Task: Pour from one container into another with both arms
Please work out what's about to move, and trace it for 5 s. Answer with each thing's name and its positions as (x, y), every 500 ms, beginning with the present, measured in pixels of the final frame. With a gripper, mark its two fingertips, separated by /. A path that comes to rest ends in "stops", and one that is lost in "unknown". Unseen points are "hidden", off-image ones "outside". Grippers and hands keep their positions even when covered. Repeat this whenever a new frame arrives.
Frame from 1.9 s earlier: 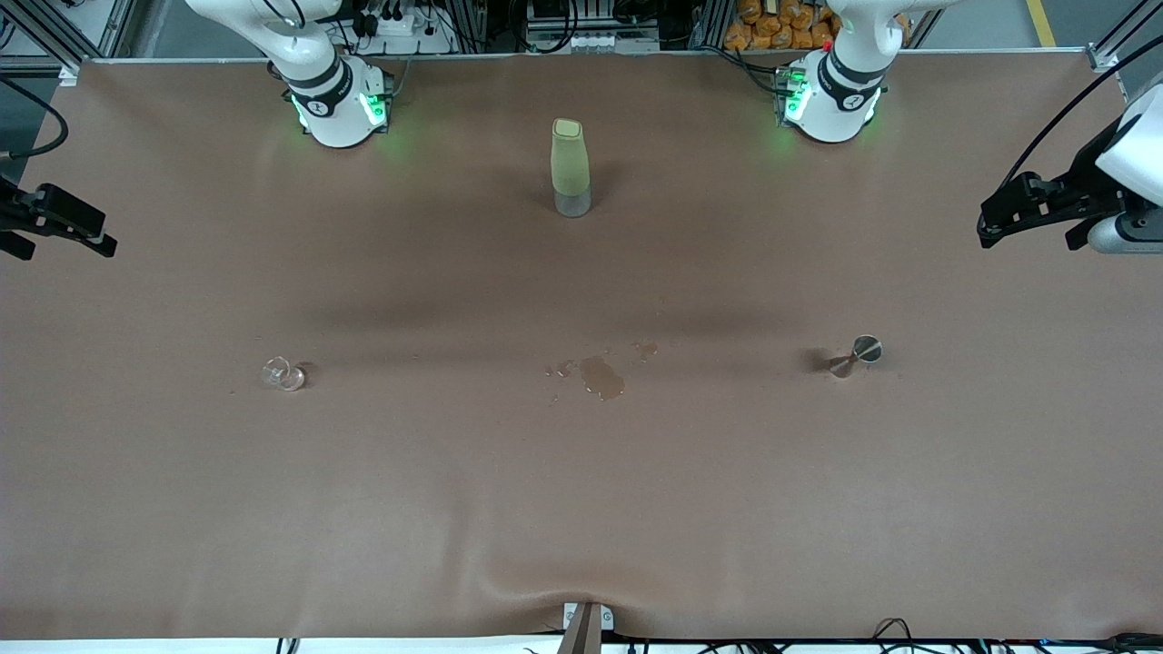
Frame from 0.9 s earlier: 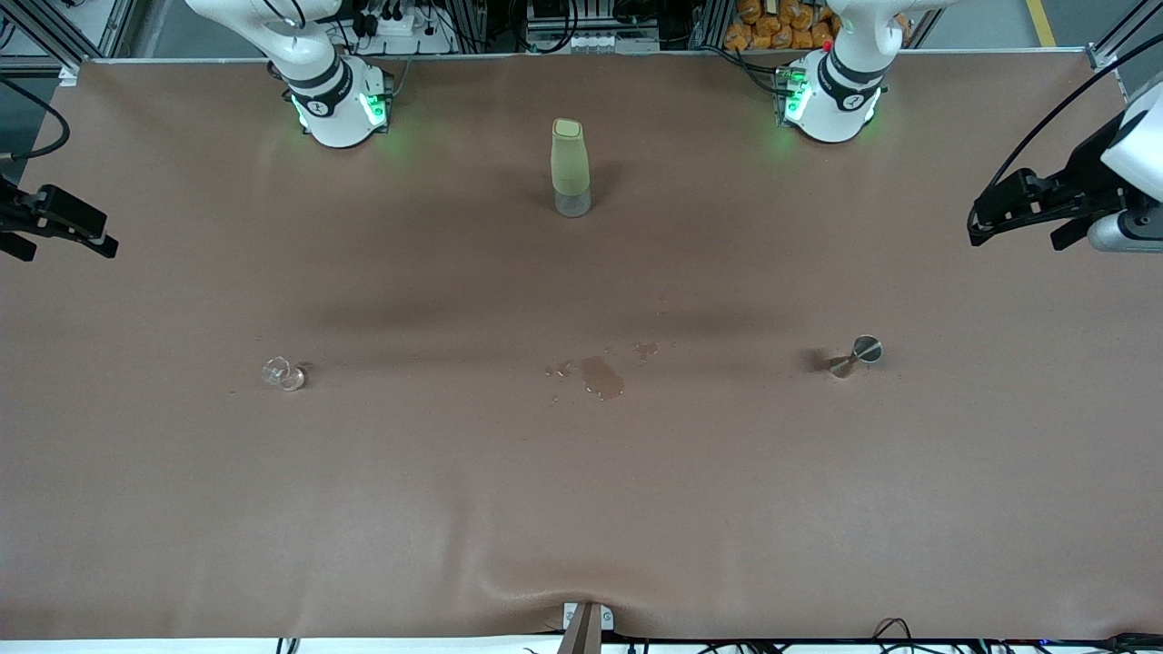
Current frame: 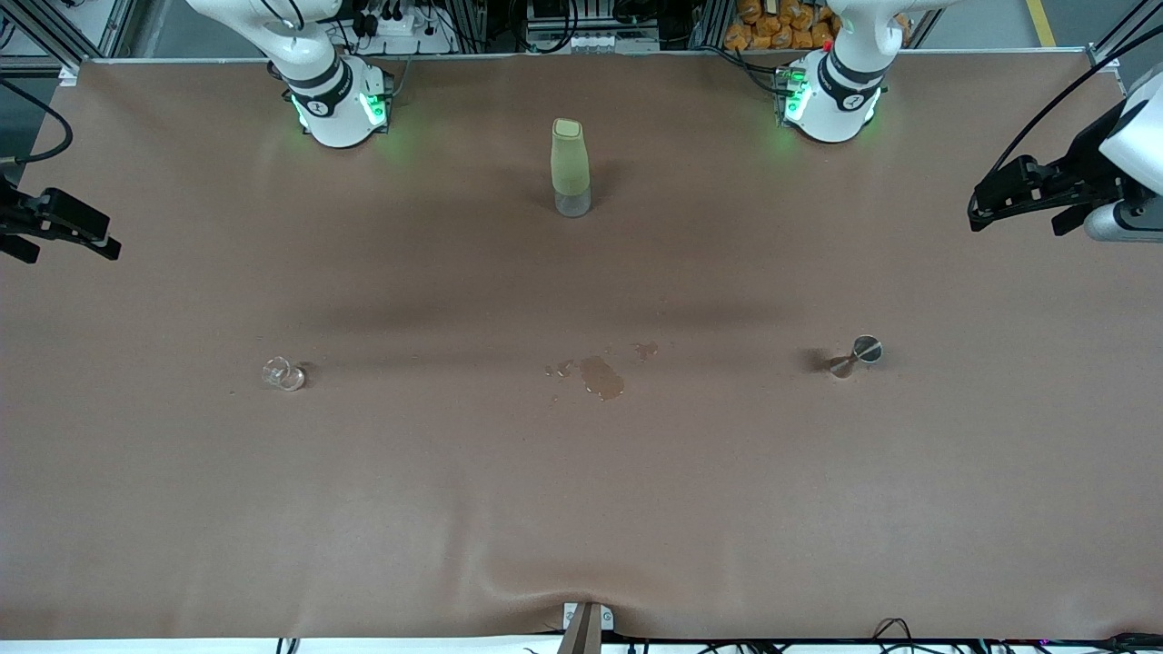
robot's left gripper: (975, 225)/(1050, 228) (953, 222)/(1030, 226) (935, 222)/(1008, 227) (932, 242)/(994, 259) (918, 256)/(973, 281) (925, 263)/(970, 293) (921, 278)/(953, 314) (913, 283)/(936, 322) (891, 303)/(903, 349) (887, 331)/(897, 372) (868, 343)/(878, 380)
robot's right gripper: (39, 256)/(115, 253) (38, 255)/(114, 253) (22, 255)/(99, 240) outside/(51, 202) outside/(18, 192) outside/(15, 202) (54, 308)/(70, 247) (129, 355)/(139, 300) (178, 381)/(190, 332) (213, 382)/(230, 337) (241, 381)/(258, 337)

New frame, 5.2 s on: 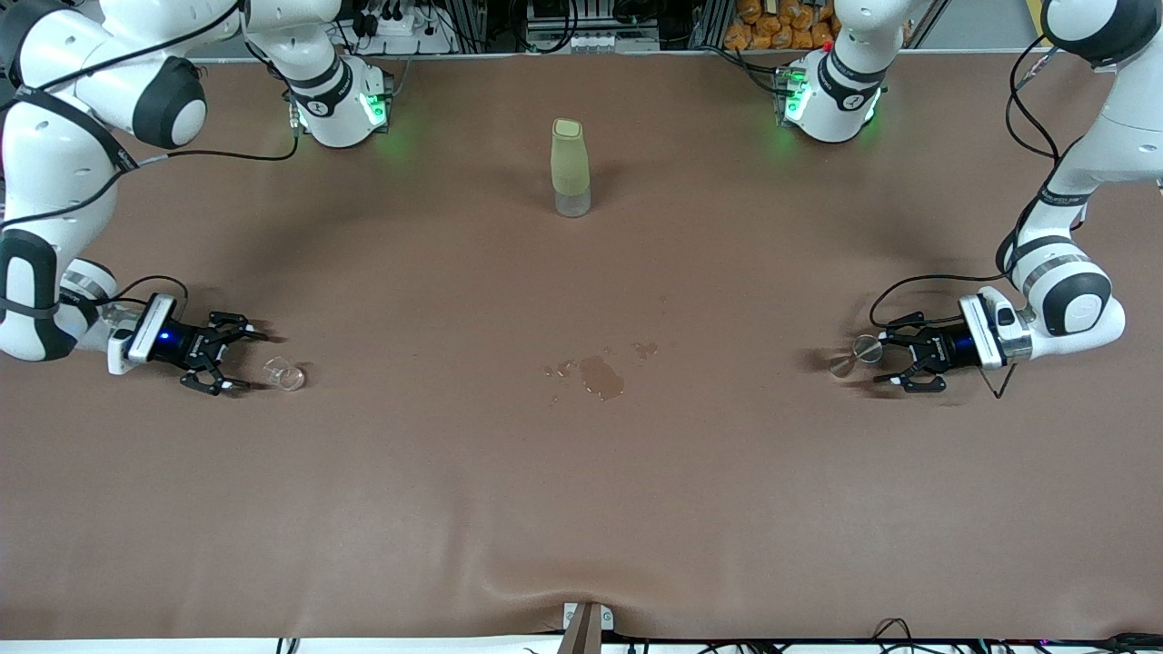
small clear glass cup: (283, 374) (283, 374) (283, 374) (284, 374) (285, 377) (286, 379) (287, 381) (276, 373) (252, 321) (258, 283) (309, 283)
metal jigger: (856, 356) (856, 356) (856, 356) (856, 356) (856, 357) (856, 359) (853, 360) (776, 365) (633, 381) (556, 375) (544, 384)
robot's left gripper: (865, 347)/(875, 380) (853, 353)/(860, 382) (852, 354)/(858, 379) (847, 354)/(853, 378) (844, 355)/(849, 376) (842, 358)/(845, 372) (841, 362)/(843, 373) (766, 364)/(765, 376) (611, 382)/(612, 395) (545, 373)/(546, 385) (533, 388)/(534, 400)
robot's right gripper: (248, 382)/(265, 338) (261, 391)/(281, 348) (272, 397)/(294, 354) (281, 401)/(303, 358) (302, 394)/(311, 374) (313, 388)/(316, 381) (319, 394)/(322, 386) (312, 384)/(314, 375) (291, 326)/(293, 316) (306, 289)/(307, 278) (356, 285)/(356, 274)

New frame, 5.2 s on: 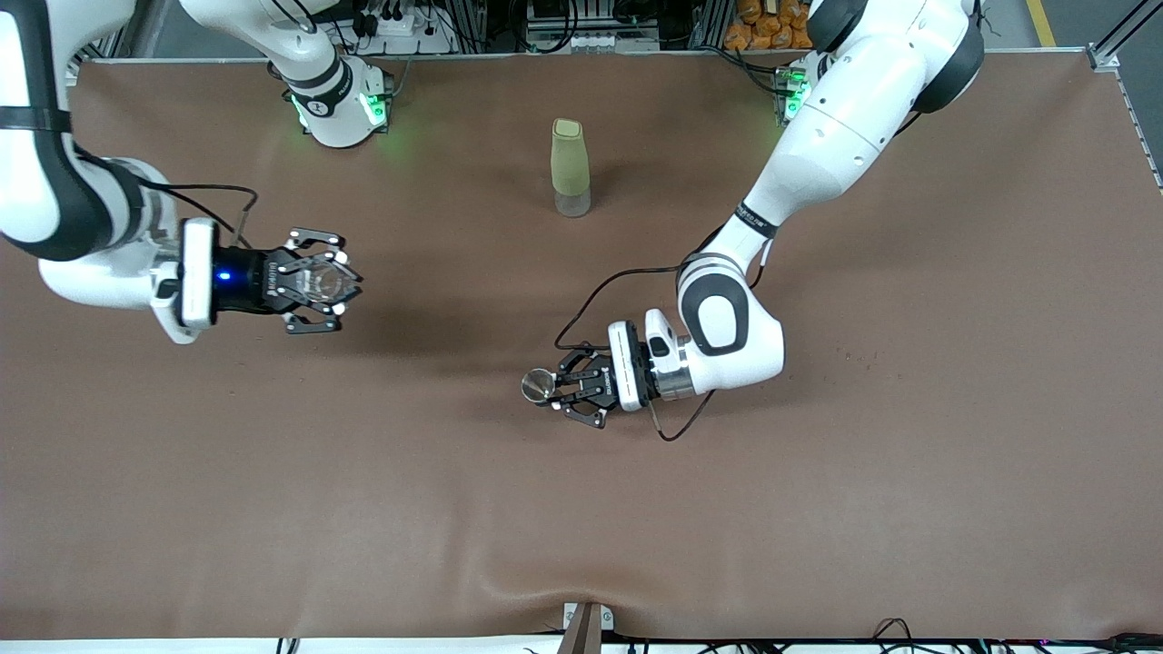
small clear glass cup: (329, 283) (391, 288) (448, 294) (484, 314) (503, 335) (517, 336) (523, 333) stops
robot's right gripper: (375, 288)/(375, 277) (437, 289)/(438, 278) (499, 297)/(499, 287) (532, 317)/(532, 306) (548, 340)/(549, 330) (569, 334)/(569, 323) (570, 330)/(570, 320) (570, 327)/(569, 318) stops

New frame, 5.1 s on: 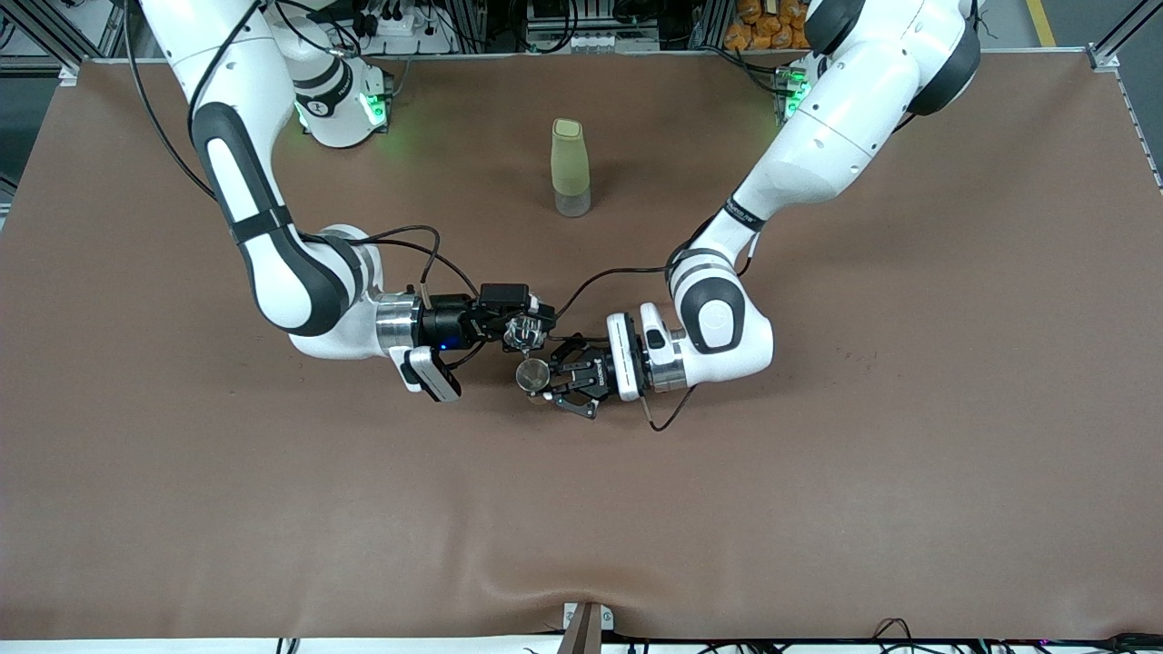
small clear glass cup: (525, 327) (525, 326) (525, 325) (525, 324) (525, 323) (523, 327) (505, 333) (419, 336) (333, 335) (271, 333) (256, 336)
metal jigger: (534, 376) (533, 375) (533, 374) (532, 374) (532, 374) (532, 371) (537, 371) (594, 384) (680, 383) (767, 369) (811, 359)
robot's left gripper: (524, 380)/(526, 392) (524, 378)/(526, 391) (523, 377)/(524, 390) (523, 377)/(524, 390) (522, 376)/(524, 389) (523, 373)/(524, 386) (525, 373)/(527, 386) (560, 388)/(562, 400) (666, 392)/(666, 404) (759, 363)/(758, 374) (803, 357)/(802, 368)
robot's right gripper: (571, 318)/(569, 312) (570, 318)/(569, 313) (571, 318)/(569, 314) (572, 317)/(570, 314) (570, 320)/(568, 318) (570, 324)/(569, 323) (552, 324)/(549, 319) (465, 330)/(462, 321) (370, 328)/(368, 318) (299, 327)/(298, 317) (290, 336)/(290, 328)

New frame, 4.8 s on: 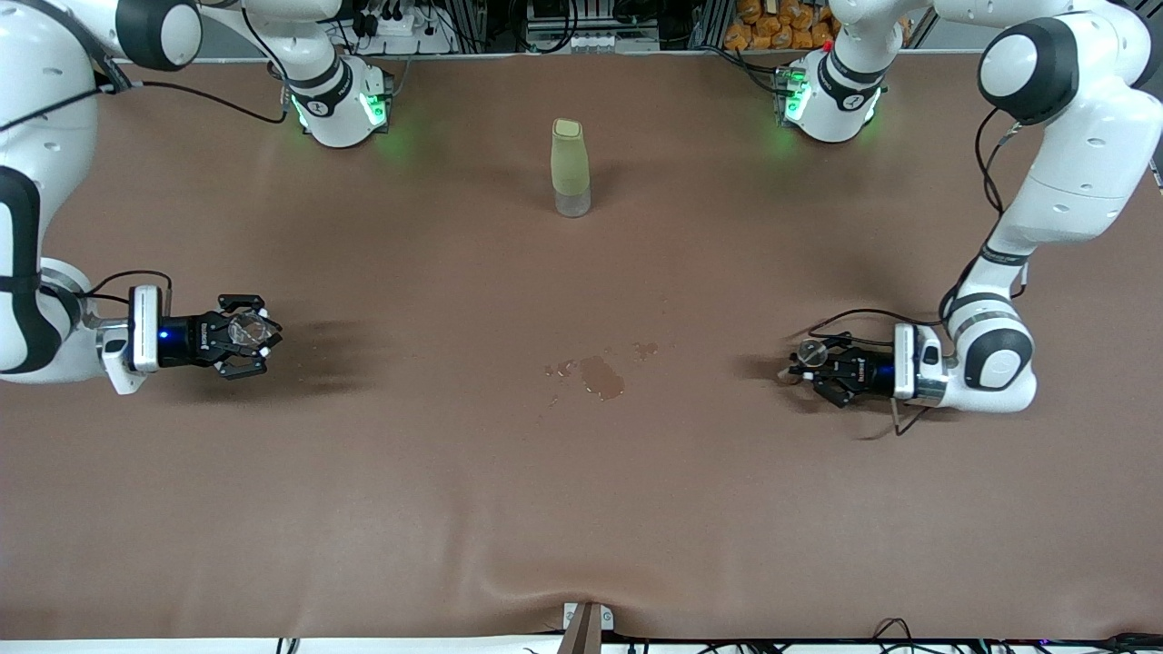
small clear glass cup: (251, 334) (264, 340) (276, 347) (286, 353) (292, 354) stops
metal jigger: (803, 362) (823, 355) (834, 351) stops
robot's left gripper: (790, 358)/(789, 369) (811, 352)/(810, 363) (825, 346)/(824, 356) (825, 344)/(824, 355) (831, 344)/(830, 357) (842, 329)/(839, 375) (894, 333)/(892, 382) (927, 338)/(925, 392) (930, 319)/(951, 369) (893, 314)/(941, 351) (861, 325)/(923, 349)
robot's right gripper: (290, 334)/(290, 325) (294, 339)/(294, 331) (314, 352)/(315, 345) (318, 358)/(319, 351) (322, 359)/(322, 352) (316, 373)/(320, 340) (274, 378)/(279, 332) (187, 368)/(193, 319) (94, 337)/(105, 288) (3, 270)/(35, 227) (17, 210)/(72, 177)

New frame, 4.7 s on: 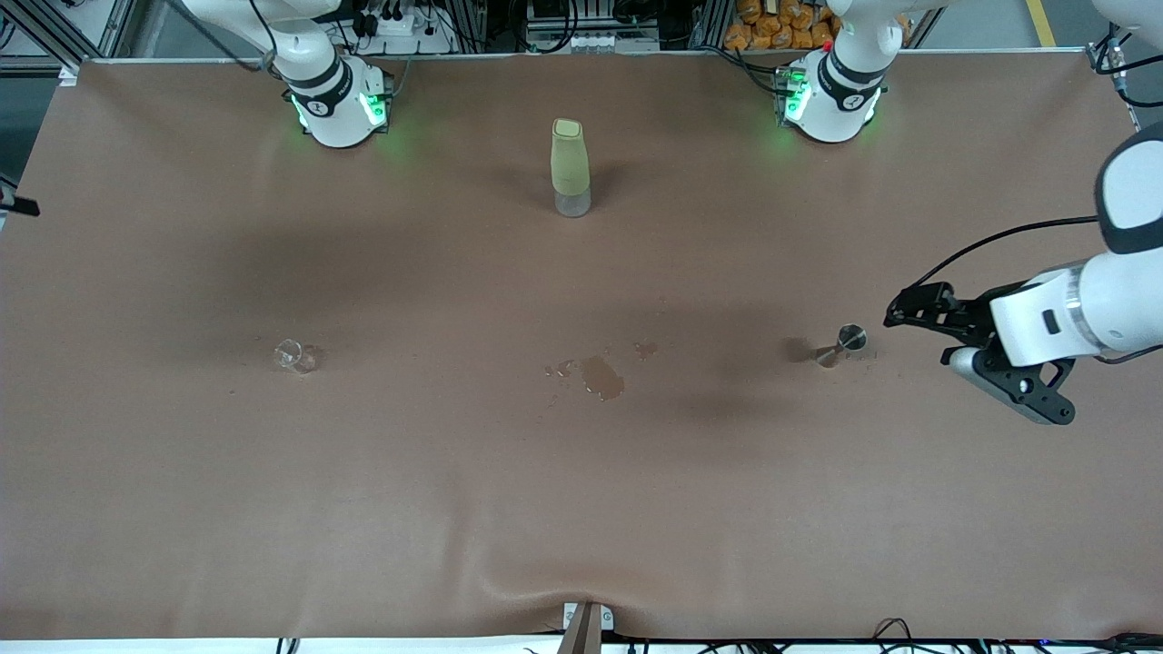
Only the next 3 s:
robot's left gripper: (887, 321)/(940, 355) (843, 312)/(910, 332) (948, 287)/(1020, 291) (992, 258)/(1070, 257) (1006, 240)/(1086, 238) (996, 237)/(1073, 230) (998, 233)/(1076, 227)
robot's right gripper: outside/(38, 207) (32, 198)/(93, 171) (65, 201)/(134, 185) (63, 199)/(133, 187) (52, 209)/(122, 201) (40, 230)/(113, 222) (23, 244)/(100, 237)

